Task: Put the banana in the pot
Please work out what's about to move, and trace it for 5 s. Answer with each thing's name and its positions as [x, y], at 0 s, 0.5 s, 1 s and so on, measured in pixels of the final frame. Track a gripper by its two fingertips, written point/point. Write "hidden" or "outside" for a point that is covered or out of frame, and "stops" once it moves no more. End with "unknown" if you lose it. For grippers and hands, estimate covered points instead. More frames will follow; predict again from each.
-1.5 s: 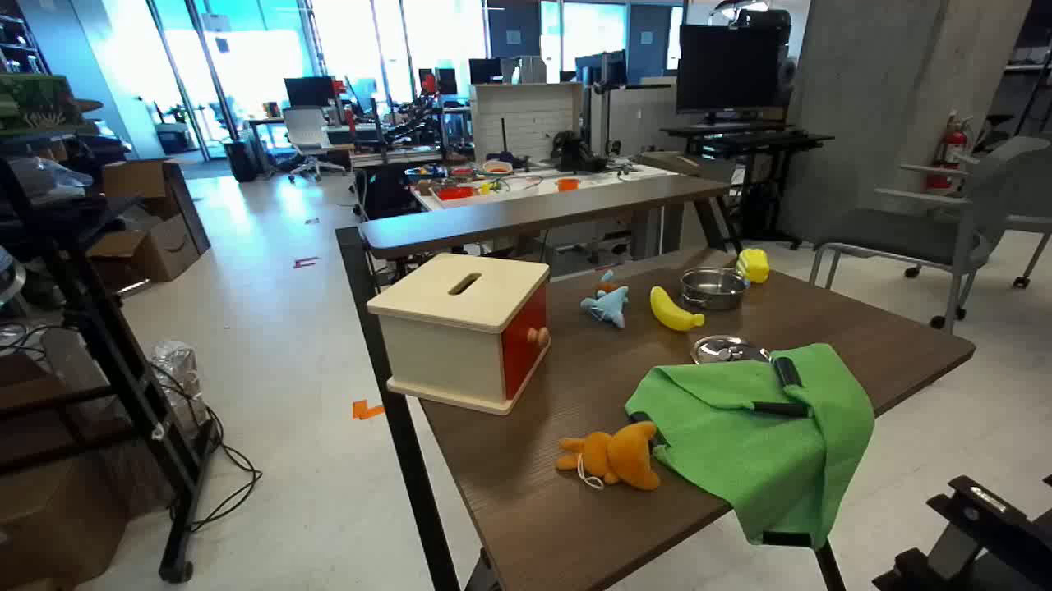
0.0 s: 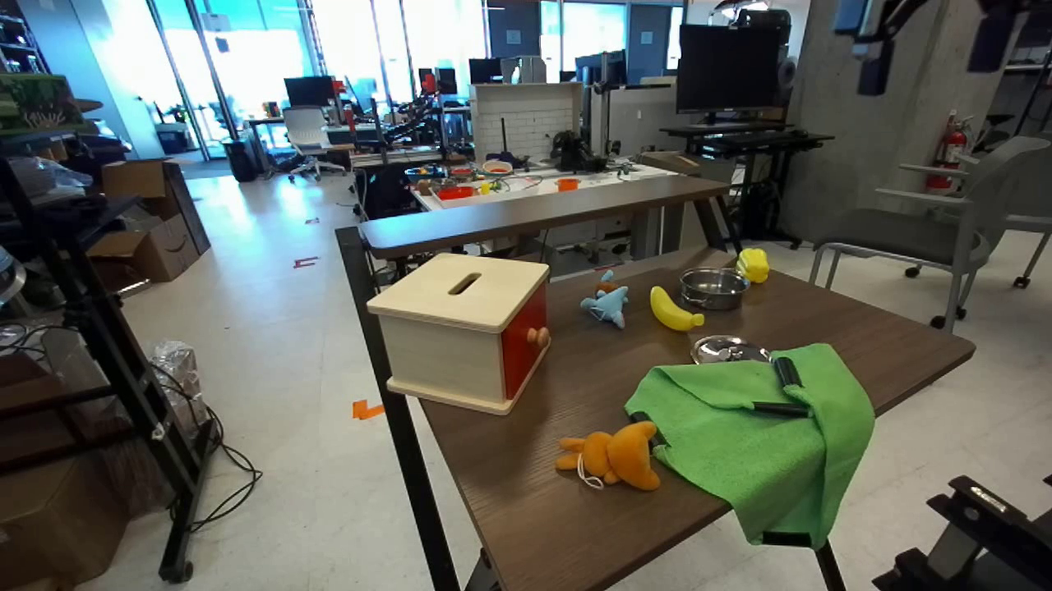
yellow toy banana: [671, 312] [671, 312] [671, 312] [671, 312] [671, 312] [671, 311] [672, 309] [668, 301] [666, 274] [693, 260] [712, 270]
gripper: [978, 71]/[876, 94] [809, 160]/[726, 178] [745, 216]/[671, 234] [729, 268]/[661, 289] [732, 290]/[666, 313] [728, 306]/[676, 325] [713, 317]/[698, 323] [710, 310]/[699, 314] [696, 283]/[686, 286] [723, 265]/[712, 266] [744, 278]/[733, 280]

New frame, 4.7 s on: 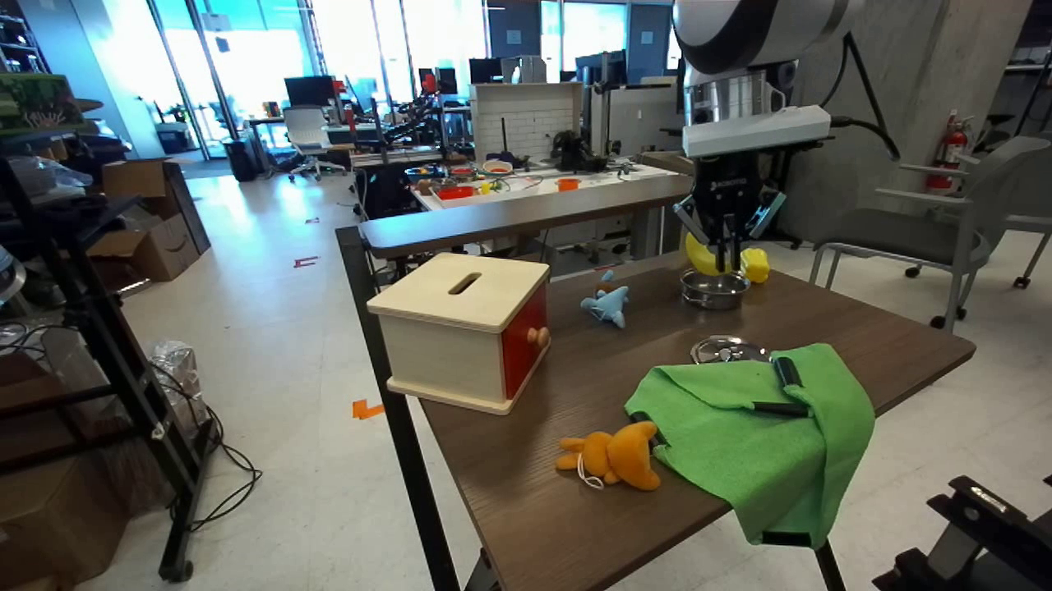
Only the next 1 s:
yellow toy banana: [705, 258] [716, 276] [718, 285]
gripper: [734, 267]/[723, 269] [746, 284]/[735, 286] [766, 288]/[724, 294]

